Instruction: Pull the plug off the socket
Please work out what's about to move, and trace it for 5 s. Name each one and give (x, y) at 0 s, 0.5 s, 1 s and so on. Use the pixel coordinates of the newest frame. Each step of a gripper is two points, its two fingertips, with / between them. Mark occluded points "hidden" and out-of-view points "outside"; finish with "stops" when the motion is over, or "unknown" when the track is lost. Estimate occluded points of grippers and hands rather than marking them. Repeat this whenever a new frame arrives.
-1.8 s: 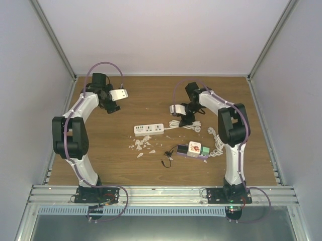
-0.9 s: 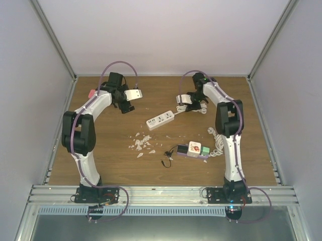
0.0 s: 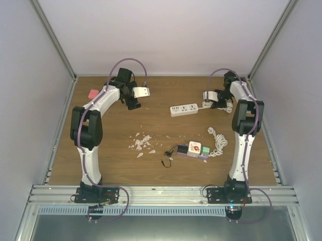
white power strip: (184, 110) (189, 109) (193, 109) stops
purple power strip: (193, 153) (193, 153) (193, 153) (193, 153) (193, 153) (193, 153) (193, 153) (191, 151) (185, 142) (182, 136) (182, 136)
black power adapter: (182, 149) (182, 149) (182, 149) (182, 149) (182, 149) (182, 149) (182, 149) (181, 148) (175, 139) (172, 133) (172, 133)
white cube plug with red print: (194, 149) (194, 149) (194, 149) (194, 149) (194, 149) (194, 149) (194, 149) (192, 147) (187, 138) (183, 132) (183, 132)
robot's left gripper: (138, 90)/(141, 106) (138, 90)/(141, 106) (139, 93)/(143, 108) (138, 95)/(143, 110) (137, 97)/(142, 113) (135, 99)/(141, 114) (134, 97)/(141, 112) (130, 92)/(140, 105) (122, 85)/(133, 96) (146, 105)/(150, 119) (159, 116)/(160, 129)
robot's right gripper: (212, 108)/(211, 104) (223, 112)/(222, 104) (219, 108)/(220, 93) (206, 120)/(207, 104) (196, 145)/(194, 129) (194, 154)/(192, 139) (192, 153)/(192, 139) (190, 153)/(190, 142) (183, 141)/(183, 132) (179, 137)/(178, 125) (180, 137)/(178, 123)

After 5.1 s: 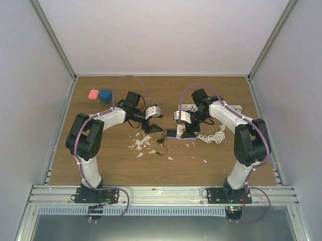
black power adapter: (172, 133) (172, 133) (171, 134) (171, 134) (171, 135) (171, 135) (171, 135) (171, 135) (170, 136) (166, 135) (161, 132)
robot's left gripper: (163, 117)/(163, 130) (167, 128)/(166, 140) (169, 128)/(169, 138) (170, 132)/(170, 139) (169, 133)/(170, 137) (169, 133)/(169, 137) (169, 133)/(170, 138) (169, 133)/(170, 137) (168, 133)/(169, 137) (167, 134)/(167, 138) (160, 132)/(161, 136)
robot's right gripper: (182, 138)/(180, 123) (181, 138)/(179, 125) (180, 138)/(178, 127) stops

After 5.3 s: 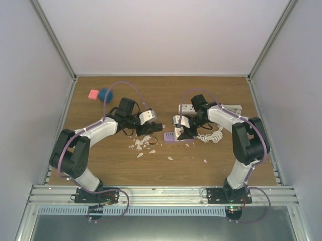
purple power strip: (179, 137) (179, 137) (179, 137) (179, 137) (179, 137) (179, 137) (179, 137) (179, 137) (179, 136) (172, 134) (167, 133)
black power adapter: (157, 128) (134, 114) (107, 104) (97, 109) (94, 107) (94, 107) (93, 107) (91, 106) (89, 106) (89, 106) hidden
white cube plug with red print: (180, 134) (180, 134) (180, 134) (180, 134) (180, 134) (180, 133) (180, 133) (180, 133) (179, 133) (173, 131) (167, 130)
robot's left gripper: (155, 125)/(157, 129) (135, 109)/(137, 112) (104, 104)/(107, 106) (92, 109)/(95, 111) (91, 106)/(94, 107) (88, 106)/(94, 107) (83, 107)/(90, 107) (75, 104)/(86, 104) (75, 101)/(86, 102) (97, 92)/(106, 98) (112, 96)/(119, 105)
robot's right gripper: (179, 139)/(177, 130) (179, 139)/(177, 130) (179, 139)/(177, 129) (179, 139)/(177, 129) (179, 139)/(177, 129) (179, 139)/(177, 129) (179, 138)/(177, 129) (179, 138)/(177, 129) (178, 138)/(176, 129) (171, 136)/(169, 127) (162, 140)/(160, 127)

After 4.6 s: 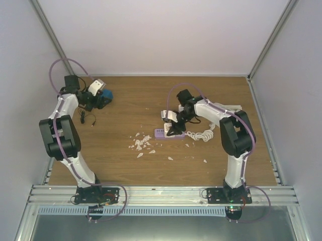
green plug: hidden hidden hidden (176, 129) (176, 129) (176, 129) (176, 129) (176, 129) (176, 129) (176, 129) (182, 128)
robot's left gripper: (103, 93)/(111, 100) (116, 99)/(122, 108) (138, 110)/(141, 122) (158, 118)/(159, 131) (165, 122)/(165, 134) stops
robot's right gripper: (167, 135)/(166, 126) (162, 139)/(161, 126) (173, 131)/(172, 117) (177, 135)/(176, 123) (173, 132)/(173, 124) (174, 134)/(174, 127) (174, 132)/(174, 128) (175, 132)/(175, 128) (175, 132)/(175, 128) (176, 132)/(175, 128) (182, 131)/(182, 127)

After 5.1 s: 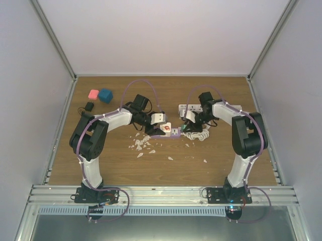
green plug: (185, 128) (187, 123) (184, 114) (175, 116) (171, 119) (169, 120) (158, 120) (126, 117) (109, 113) (108, 112) (107, 112)
robot's left gripper: (165, 124)/(164, 134) (164, 123)/(164, 134) (162, 106)/(162, 126) (168, 109)/(165, 127) (169, 114)/(166, 126) (169, 116)/(167, 124) (156, 114)/(156, 123) (115, 110)/(119, 116) (105, 113)/(110, 117) (103, 112)/(108, 115) (102, 106)/(112, 113)
robot's right gripper: (184, 131)/(184, 127) (185, 129)/(185, 125) (184, 118)/(184, 115) (173, 119)/(173, 116) (168, 121)/(168, 119) (167, 122)/(167, 120) (173, 114)/(174, 104) (174, 114)/(176, 103) (174, 120)/(175, 108) (172, 128)/(172, 115) (172, 130)/(171, 116)

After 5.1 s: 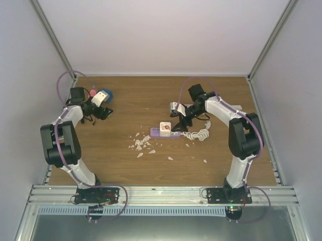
white cube plug with red print: (166, 129) (166, 129) (166, 129) (166, 129) (166, 129) (166, 130) (166, 130) (166, 130) (164, 130) (162, 132) (159, 134)
robot's left gripper: (102, 104)/(112, 111) (122, 100)/(130, 112) (158, 113)/(158, 130) (163, 120)/(163, 134) (166, 122)/(166, 133) (166, 124)/(166, 134) (166, 124)/(166, 134) (166, 124)/(166, 134) (165, 124)/(164, 135) (162, 125)/(161, 136) (160, 128)/(158, 139)
robot's right gripper: (172, 131)/(171, 117) (176, 134)/(175, 121) (179, 136)/(179, 122) (179, 136)/(180, 123) (175, 136)/(175, 123) (173, 139)/(173, 127) (173, 138)/(173, 130) (173, 138)/(173, 130) (173, 139)/(173, 129) (173, 140)/(173, 129) (171, 140)/(172, 128)

